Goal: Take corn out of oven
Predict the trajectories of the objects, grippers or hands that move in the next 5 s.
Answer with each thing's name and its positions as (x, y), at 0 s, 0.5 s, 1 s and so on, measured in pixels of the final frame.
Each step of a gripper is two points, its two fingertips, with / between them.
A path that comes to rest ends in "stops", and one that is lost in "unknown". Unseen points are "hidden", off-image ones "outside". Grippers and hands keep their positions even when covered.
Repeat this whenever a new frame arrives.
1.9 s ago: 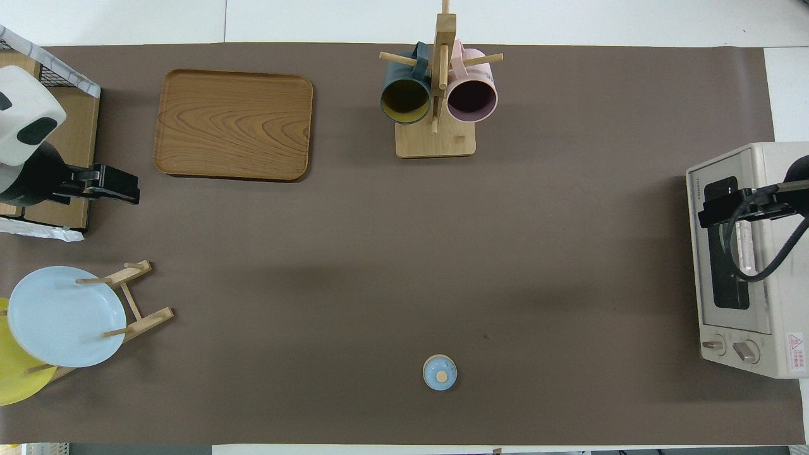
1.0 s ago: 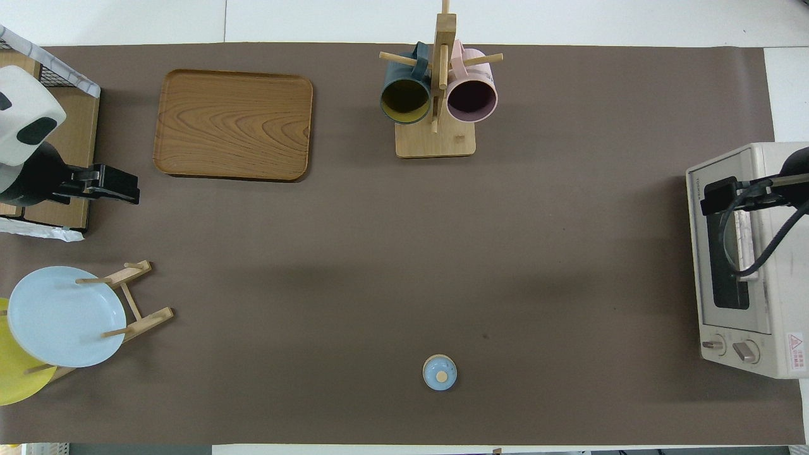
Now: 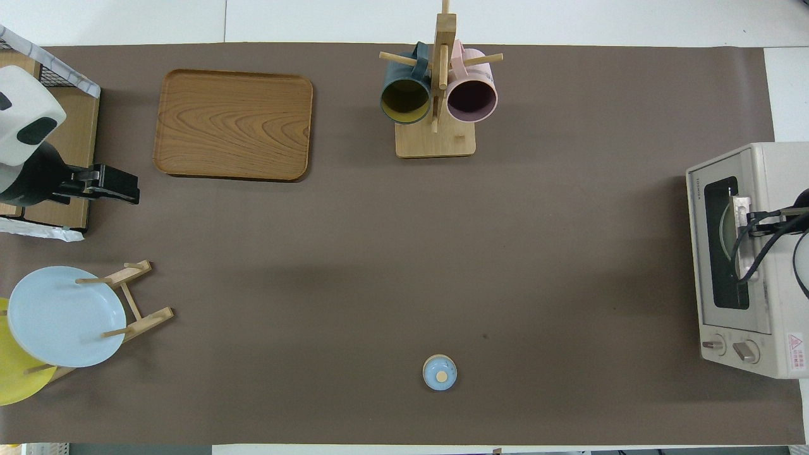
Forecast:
toaster oven door: (729, 240) (727, 240) (708, 243) (677, 244) (664, 247) (656, 248) stops
light green plate: hidden hidden (734, 235) hidden hidden hidden (734, 235) hidden hidden (718, 233) (718, 232)
yellow corn cob: hidden hidden (734, 238) hidden hidden hidden (734, 238) hidden hidden (707, 235) (706, 235)
robot's right gripper: (754, 229)/(754, 229) (751, 232)/(750, 232) (711, 232)/(711, 232) (643, 233)/(643, 233) (622, 230)/(622, 230) (604, 230)/(603, 230) (575, 227)/(575, 227) (613, 220)/(611, 220) (691, 234)/(667, 233) (682, 240)/(661, 240) (678, 241)/(661, 242)

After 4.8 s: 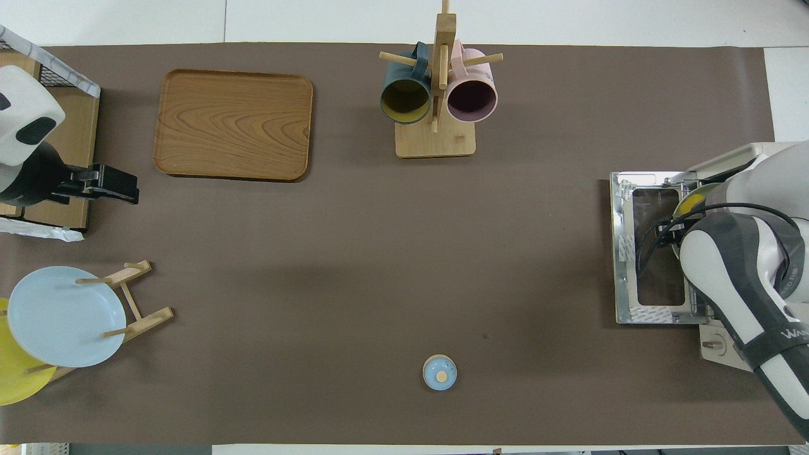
light green plate: (718, 233) (717, 231) hidden hidden (538, 238) (445, 249) (437, 257) stops
yellow corn cob: (707, 235) (705, 235) hidden hidden hidden (461, 249) (454, 258) (449, 257) stops
robot's left gripper: (130, 194)/(65, 195) (130, 194)/(65, 195) (130, 194)/(65, 195) (130, 194)/(65, 195) (130, 194)/(64, 195) (129, 194)/(64, 195) (129, 194)/(63, 195) (126, 194)/(60, 195) (129, 193)/(64, 195) (135, 194)/(70, 194) (245, 191)/(187, 187)
robot's right gripper: (678, 241)/(659, 242) (677, 244)/(667, 244) (664, 241)/(663, 241) (564, 245)/(563, 245) (484, 237)/(483, 237) (405, 252)/(403, 252) (395, 257)/(391, 256) (424, 226)/(397, 223) (533, 256)/(515, 254) (582, 275)/(581, 275) (617, 274)/(616, 274)

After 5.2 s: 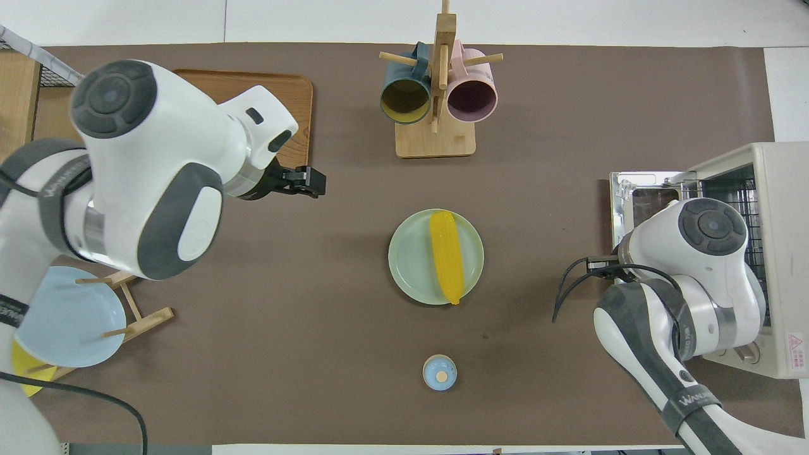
toaster oven door: (655, 248) (655, 248) (655, 248) (655, 248) (663, 247) (683, 244) (729, 240) stops
yellow corn cob: (445, 257) (445, 257) (445, 257) (445, 257) (446, 257) (450, 258) (446, 257) (419, 232) (326, 174) (265, 128) (247, 117)
robot's left gripper: (310, 188)/(256, 187) (400, 198)/(352, 196) (438, 213)/(391, 208) (456, 227)/(410, 223) (463, 240)/(419, 239) (467, 246)/(424, 246) (457, 246)/(431, 246) (433, 219)/(406, 222) (337, 161)/(311, 166) (276, 114)/(251, 120) (256, 106)/(233, 109)
robot's right gripper: (609, 273)/(609, 273) (611, 277)/(610, 277) (609, 283)/(609, 283) (609, 284)/(609, 284) (618, 284)/(618, 284) (666, 275)/(665, 275) (761, 261)/(760, 261) (747, 251)/(746, 251) (717, 228)/(696, 231) (732, 225)/(670, 228) (728, 217)/(663, 223)

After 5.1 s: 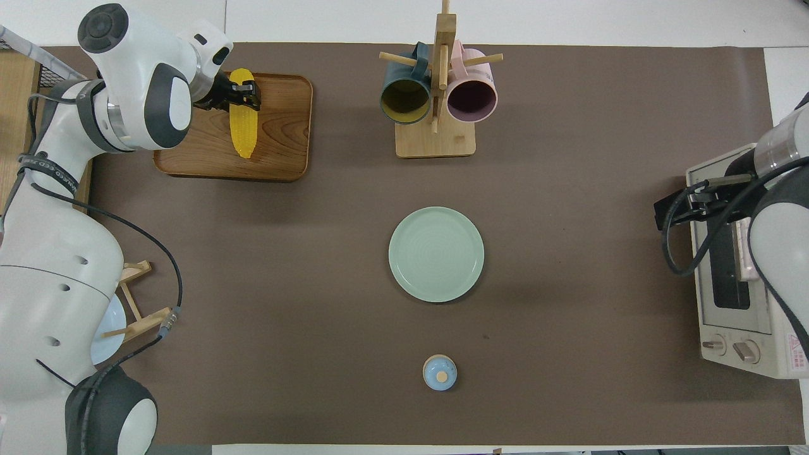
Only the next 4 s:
robot's left gripper: (254, 103)/(231, 106) (250, 103)/(227, 105) (249, 94)/(207, 96) (204, 89)/(155, 92) (155, 120)/(96, 124) (113, 190)/(49, 195) (127, 196)/(62, 198) (111, 190)/(42, 192) (112, 188)/(45, 190)
robot's right gripper: (725, 215)/(661, 222) (729, 212)/(665, 219) (731, 210)/(666, 217) (742, 204)/(676, 209) (749, 204)/(683, 208) stops

